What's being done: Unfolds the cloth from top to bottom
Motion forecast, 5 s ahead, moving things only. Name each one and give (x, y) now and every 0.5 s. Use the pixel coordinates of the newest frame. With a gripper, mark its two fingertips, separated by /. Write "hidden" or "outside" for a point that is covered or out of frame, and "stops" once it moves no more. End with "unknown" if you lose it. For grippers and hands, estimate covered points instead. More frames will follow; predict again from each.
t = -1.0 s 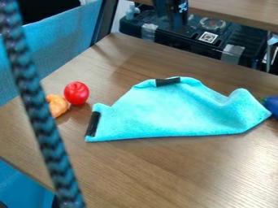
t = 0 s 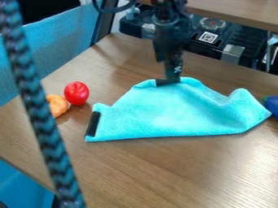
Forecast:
turquoise cloth: (177, 112) (177, 112) (177, 112) (177, 112) (177, 112) (177, 108) (179, 115) (179, 116) (179, 118) (180, 121) (180, 131)
black robot gripper: (161, 61)/(173, 80) (161, 69)/(171, 88) (161, 73)/(170, 92) (163, 78)/(170, 89) (165, 83)/(169, 86) (174, 75)/(179, 77) (187, 101)/(193, 104) (188, 124)/(195, 126) (189, 143)/(198, 145) (193, 152)/(202, 155) (200, 171)/(209, 175)

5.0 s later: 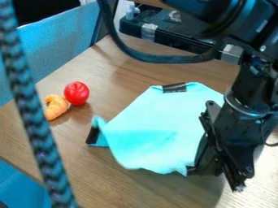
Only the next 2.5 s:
turquoise cloth: (180, 131) (183, 142) (186, 152) (188, 157) stops
black robot gripper: (200, 171)/(209, 175) (210, 186)/(220, 188) (221, 202)/(231, 202) (224, 206)/(238, 206) (218, 206)/(242, 206) (212, 189)/(229, 206)

